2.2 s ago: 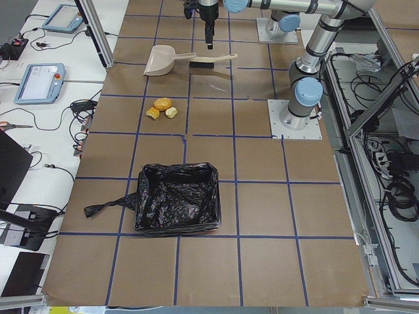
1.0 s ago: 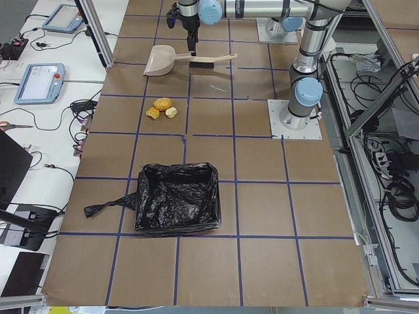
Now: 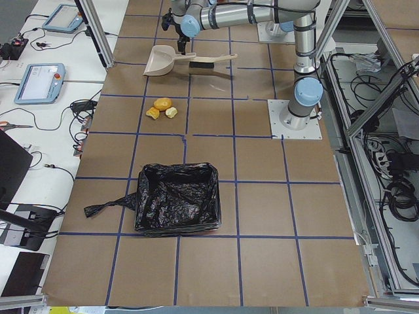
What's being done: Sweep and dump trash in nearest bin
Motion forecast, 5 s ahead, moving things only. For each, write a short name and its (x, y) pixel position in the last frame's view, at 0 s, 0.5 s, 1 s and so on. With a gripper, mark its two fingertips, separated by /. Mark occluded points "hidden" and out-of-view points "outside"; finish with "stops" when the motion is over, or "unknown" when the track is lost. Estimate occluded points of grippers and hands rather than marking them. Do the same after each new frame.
beige dustpan: (164, 60) (164, 60) (164, 60) (164, 60) (163, 60) (162, 59) (160, 58) (152, 59) (145, 64) (142, 81) (145, 97)
robot's left gripper: (184, 55)/(188, 43) (185, 57)/(190, 45) (188, 60)/(192, 49) (189, 62)/(192, 51) (188, 62)/(191, 53) (188, 61)/(190, 57) (186, 59)/(187, 55) (180, 57)/(181, 53) (174, 65)/(175, 61) (173, 80)/(174, 76) (176, 99)/(179, 94)
robot's right gripper: outside outside outside outside outside outside outside outside outside (212, 9)/outside (218, 24)/(219, 13)

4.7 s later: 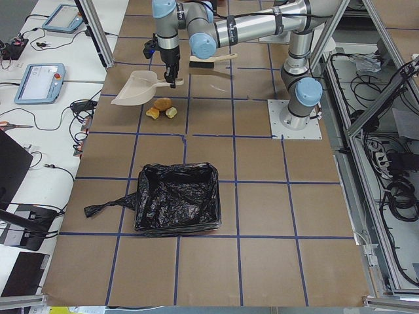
beige dustpan: (141, 88) (147, 103) (152, 114) (154, 123) (156, 129) (156, 134) (156, 138) stops
robot's left gripper: (174, 88)/(175, 83) (178, 105)/(181, 101) (184, 121)/(188, 116) (182, 136)/(188, 131) (176, 144)/(183, 140) (168, 151)/(175, 148) (166, 157)/(173, 154) (165, 161)/(172, 158) (164, 165)/(172, 163) (161, 160)/(168, 158) (159, 160)/(167, 158)
robot's right gripper: (214, 16)/(215, 5) (220, 30)/(221, 18) (223, 40)/(225, 28) (224, 45)/(227, 33) (223, 45)/(227, 33) (225, 48)/(229, 36) (226, 55)/(229, 44) (227, 58)/(229, 47) (226, 58)/(228, 47) (225, 57)/(227, 46) (229, 60)/(231, 49)

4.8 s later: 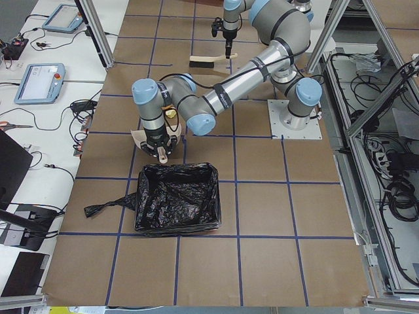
hand brush with black bristles: (208, 61) (208, 61) (208, 61) (208, 60) (209, 59) (207, 58) (204, 56) (200, 53) (192, 54) (185, 56) (177, 59)
robot's right gripper: (227, 59)/(229, 48) (231, 61)/(232, 50) (231, 62)/(233, 52) (231, 63)/(233, 53) (232, 62)/(233, 57) (231, 61)/(232, 58) (231, 60)/(231, 57) (225, 58)/(226, 55) (217, 56)/(217, 53) (209, 58)/(209, 55) (204, 62)/(204, 59)

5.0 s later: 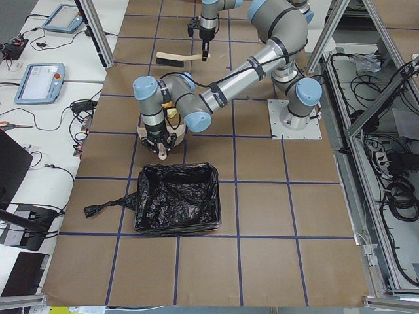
beige dustpan: (161, 136) (161, 136) (162, 135) (163, 135) (165, 134) (164, 133) (164, 131) (163, 130) (163, 128) stops
hand brush with black bristles: (177, 59) hidden hidden hidden hidden hidden hidden (172, 102) (172, 103) (173, 105) (174, 107)
robot's left gripper: (160, 156)/(167, 155) (161, 155)/(168, 154) (161, 155)/(168, 154) (161, 155)/(168, 154) (163, 155)/(171, 154) (162, 153)/(169, 152) (161, 151)/(168, 151) (161, 151)/(168, 150) (161, 149)/(168, 148) stops
robot's right gripper: (204, 62)/(204, 59) (200, 74)/(200, 70) (195, 85)/(195, 81) (194, 92)/(194, 88) (192, 97)/(192, 93) (192, 97)/(192, 94) (191, 97)/(191, 93) (191, 100)/(191, 97) (191, 104)/(191, 100) (191, 106)/(191, 103) (192, 108)/(192, 105)

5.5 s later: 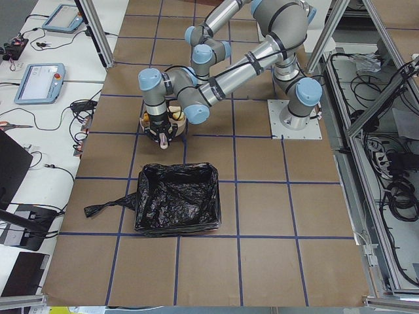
beige dustpan: (163, 125) (163, 125) (163, 125) (164, 125) (164, 124) (164, 123) (164, 122) (164, 121) (165, 121) (169, 133) (175, 150)
hand brush with black bristles: (175, 109) (176, 111) (176, 111) (176, 110) (176, 107) (172, 97) (169, 87) (171, 76) (176, 65) (182, 60) (189, 58)
orange potato-shaped lump: hidden hidden hidden hidden hidden hidden hidden hidden (162, 120) (168, 131) (177, 147)
golden yellow food scrap: (149, 118) (150, 119) (150, 119) (151, 119) (151, 118) (151, 118) (151, 117) (151, 117) (151, 117) (155, 127) (162, 143)
robot's left gripper: (161, 146)/(168, 145) (162, 145)/(169, 145) (161, 143)/(168, 143) (162, 145)/(169, 144) (164, 145)/(171, 144) (164, 145)/(171, 144) (165, 144)/(171, 143) (165, 145)/(172, 144) (168, 145)/(176, 143) (181, 149)/(188, 146) (191, 168)/(200, 165)
robot's right gripper: (196, 111)/(196, 108) (199, 113)/(198, 110) (199, 114)/(199, 110) (199, 113)/(198, 110) (197, 111)/(197, 107) (197, 107)/(196, 103) (194, 96)/(194, 93) (195, 79)/(195, 76) (201, 67)/(201, 64) (207, 63)/(207, 59) (212, 60)/(212, 57)

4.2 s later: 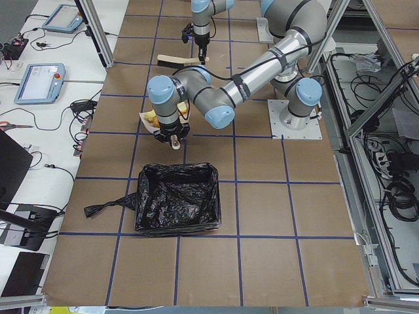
beige dustpan: (165, 120) (171, 138) (177, 156) (181, 171) (185, 183) (189, 196) (188, 199) (186, 202) (185, 206) (183, 212) (181, 219)
hand brush with black bristles: (178, 61) (184, 59) (191, 57) (196, 58) (201, 61) (206, 63) stops
orange potato-shaped lump: (162, 120) (171, 136) (180, 151) (186, 165) (190, 178) (193, 190) (192, 194) (191, 198) (190, 201) (188, 205) (187, 208)
golden yellow food scrap: (151, 116) (157, 132) (163, 147) (168, 162) (170, 175) (173, 188) (172, 192) (171, 195) (170, 199) (169, 203) (168, 207)
robot's left gripper: (172, 144)/(179, 143) (183, 153)/(191, 150) (196, 176)/(205, 172) (215, 202)/(224, 197) (220, 216)/(229, 211) (221, 224)/(230, 218) (217, 234)/(227, 227) (217, 235)/(226, 229) (217, 236)/(226, 230) (218, 239)/(227, 233) (213, 247)/(223, 241)
robot's right gripper: (203, 65)/(204, 62) (207, 62)/(208, 58) (214, 59)/(215, 56) (222, 60)/(222, 56) (228, 65)/(228, 61) (230, 64)/(231, 61) (232, 63)/(232, 60) (231, 63)/(231, 59) (230, 65)/(231, 58) (226, 62)/(227, 54) (218, 55)/(219, 45)

